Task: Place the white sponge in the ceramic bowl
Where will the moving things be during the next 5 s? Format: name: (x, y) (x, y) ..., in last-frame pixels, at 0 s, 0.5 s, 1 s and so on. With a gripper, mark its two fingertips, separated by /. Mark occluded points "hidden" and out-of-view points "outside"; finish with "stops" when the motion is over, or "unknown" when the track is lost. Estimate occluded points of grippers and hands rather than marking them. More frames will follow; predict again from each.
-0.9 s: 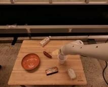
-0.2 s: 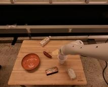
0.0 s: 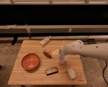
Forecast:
white sponge: (72, 74) (72, 74) (72, 74) (72, 74) (72, 74) (72, 74) (72, 74) (72, 74) (73, 74) (74, 74) (72, 68)
robot's right gripper: (53, 54)/(64, 52) (53, 54)/(64, 52) (53, 54)/(64, 52) (53, 54)/(64, 52) (59, 62)/(69, 59) (62, 71)/(72, 67) (64, 77)/(74, 72) (66, 76)/(77, 71) (69, 73)/(75, 71) (73, 72)/(74, 72) (72, 67)/(72, 67)

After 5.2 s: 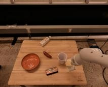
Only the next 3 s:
white sponge: (70, 65) (57, 58) (45, 53) (35, 52) (27, 54) (27, 54) (30, 55)
robot's right gripper: (69, 64)/(70, 64) (58, 57)/(59, 56) (45, 52)/(45, 51) (33, 51)/(34, 51) (27, 53)/(27, 52) (26, 53)/(27, 53) (26, 56)/(32, 52)

